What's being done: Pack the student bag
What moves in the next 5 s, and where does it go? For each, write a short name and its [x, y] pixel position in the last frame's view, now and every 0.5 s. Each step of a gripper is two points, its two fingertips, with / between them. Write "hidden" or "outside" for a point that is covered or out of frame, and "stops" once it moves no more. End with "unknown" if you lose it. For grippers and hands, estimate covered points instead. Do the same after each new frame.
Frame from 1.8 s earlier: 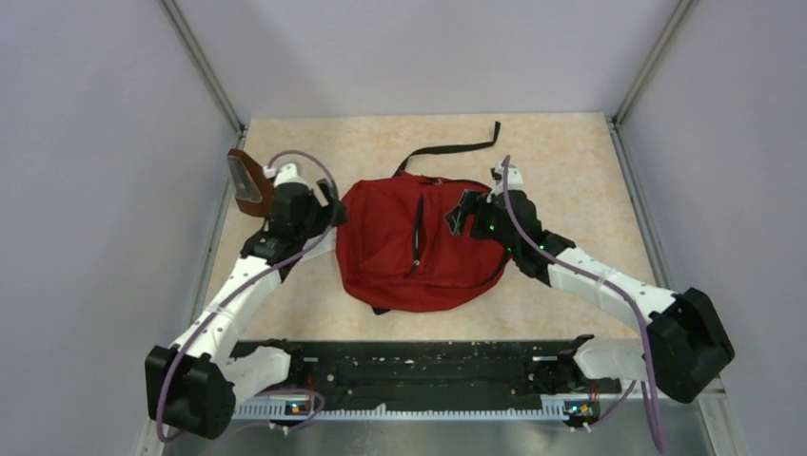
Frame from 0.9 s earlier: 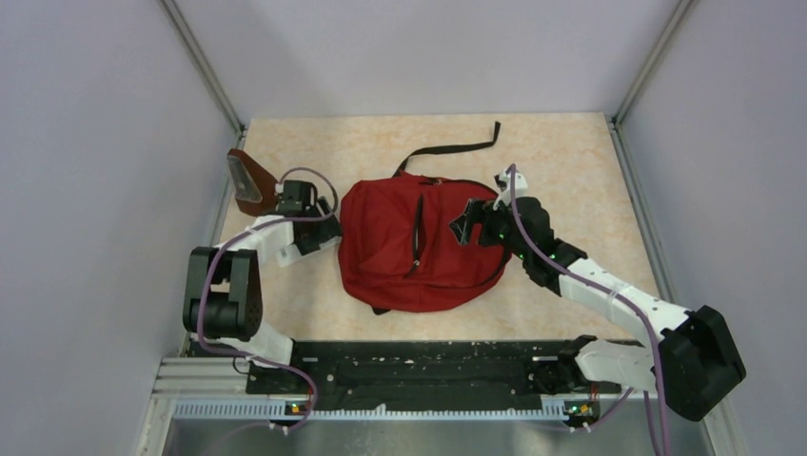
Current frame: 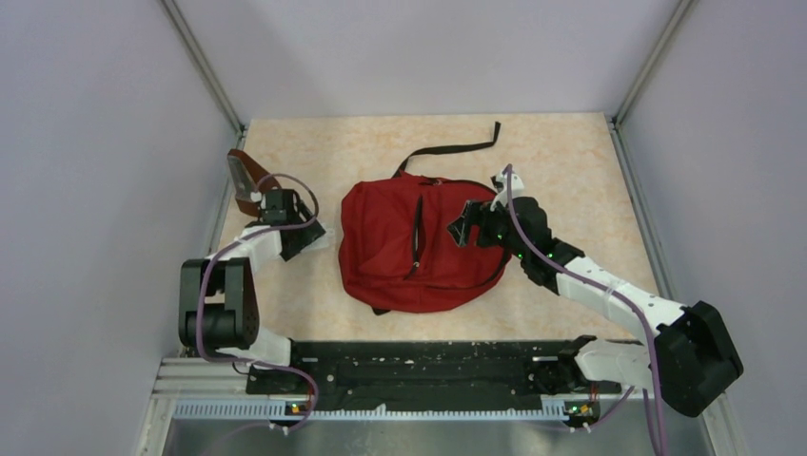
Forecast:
flat white packet: [306, 243] [305, 241] [305, 241] [305, 241] [305, 241] [305, 241] [304, 240] [305, 233] [304, 229] stops
robot's left gripper: [299, 249]/[321, 233] [308, 233]/[333, 223] [314, 232]/[337, 228] [316, 234]/[326, 232] [323, 234]/[327, 233] [307, 247]/[330, 231] [288, 262]/[301, 234] [285, 246]/[294, 223] [283, 235]/[298, 212] [260, 226]/[281, 201] [246, 222]/[275, 200]
robot's right gripper: [450, 225]/[476, 222] [448, 226]/[474, 223] [448, 227]/[473, 223] [448, 227]/[473, 224] [448, 227]/[473, 224] [447, 228]/[472, 225] [445, 230]/[470, 226] [439, 227]/[463, 222] [376, 222]/[397, 203] [323, 236]/[336, 211] [318, 246]/[329, 218]

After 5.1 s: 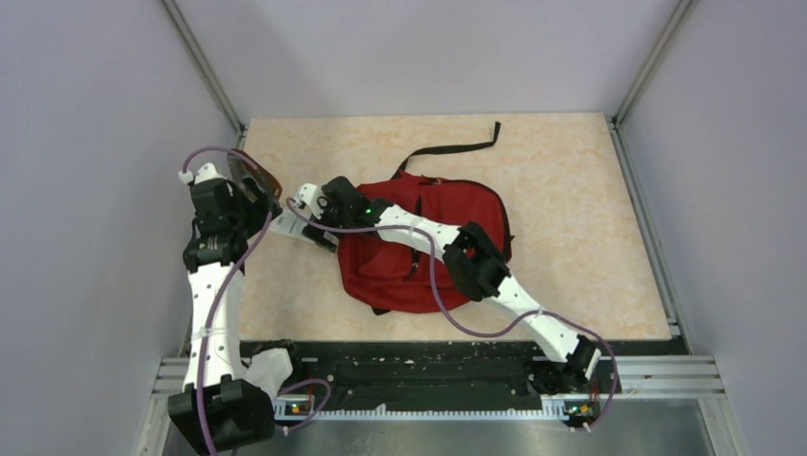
flat white packet: [301, 227] [300, 227] [307, 252] [304, 215] [315, 208] [311, 218] [309, 224] [337, 233] [379, 255] [385, 254] [428, 226]
robot's left gripper: [246, 222]/[275, 201] [239, 226]/[268, 205] [238, 229]/[268, 208] [271, 239]/[294, 218] [303, 240]/[314, 218] [304, 235]/[315, 213] [310, 223]/[310, 223] [332, 225]/[332, 225] [382, 251]/[382, 251] [385, 254]/[385, 255] [373, 227]/[392, 233]
robot's right gripper: [318, 246]/[329, 219] [320, 243]/[324, 234] [334, 253]/[334, 253] [331, 229]/[331, 229] [343, 224]/[343, 224] [338, 234]/[338, 234] [332, 251]/[345, 237] [357, 246]/[377, 219] [385, 262]/[390, 246] [387, 264]/[387, 264] [432, 218]/[432, 218]

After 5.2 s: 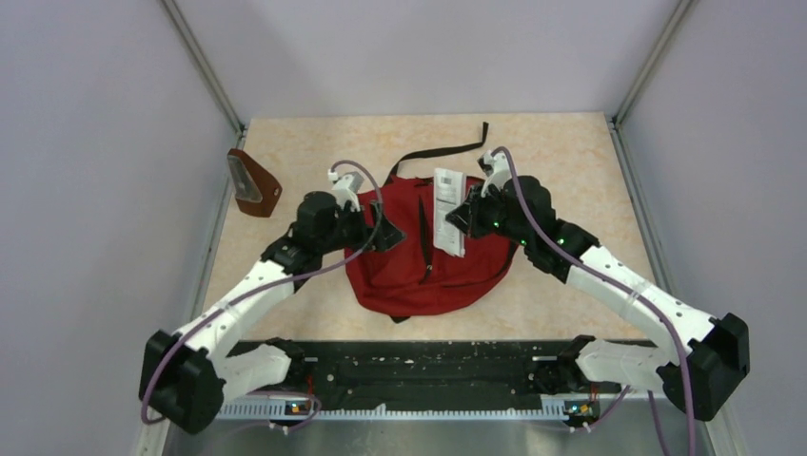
flat white packet: [449, 212] [468, 205] [453, 206] [435, 209] [430, 222] [424, 228] [418, 230] [414, 232] stops
robot's left gripper: [382, 234]/[405, 235] [402, 230]/[430, 230] [401, 235]/[409, 235] [407, 234]/[407, 234] [413, 229]/[413, 229] [408, 226]/[408, 226] [412, 226]/[412, 226] [411, 227]/[411, 227] [410, 225]/[412, 225] [387, 223]/[409, 227] [395, 238]/[416, 241]
robot's right gripper: [450, 215]/[450, 215] [471, 209]/[471, 209] [452, 207]/[452, 207] [434, 212]/[434, 212] [428, 231]/[428, 231] [422, 236]/[422, 236] [412, 238]/[412, 238] [400, 232]/[400, 232] [400, 225]/[405, 226] [419, 236]/[437, 233] [425, 255]/[438, 252]

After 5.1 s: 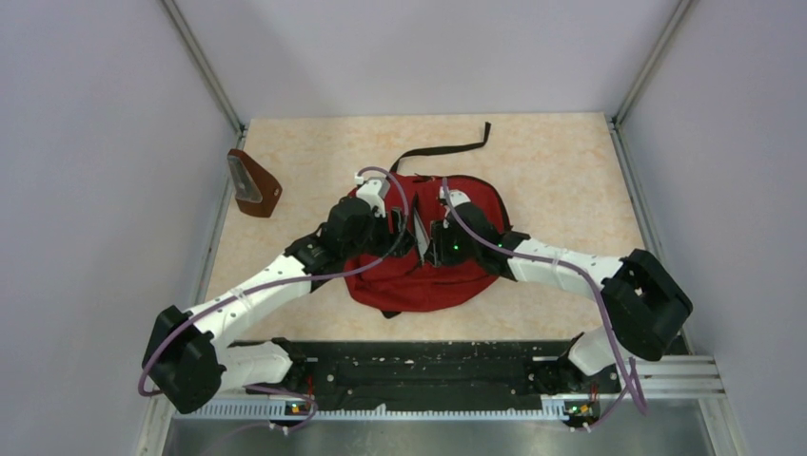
robot's left gripper: [395, 237]/[416, 240] [396, 244]/[416, 247] [417, 267]/[435, 279] [422, 272]/[433, 279] [427, 266]/[427, 266] [425, 258]/[425, 258] [423, 236]/[423, 236] [413, 212]/[413, 212] [408, 181]/[408, 181] [388, 173]/[416, 178] [321, 179]/[354, 173]
robot's right gripper: [427, 256]/[435, 254] [446, 250]/[446, 250] [441, 243]/[457, 242] [450, 259]/[472, 254] [453, 270]/[473, 261] [441, 271]/[452, 264] [440, 262]/[440, 262] [445, 268]/[445, 268] [445, 268]/[445, 268] [438, 277]/[463, 263] [488, 233]/[522, 231]

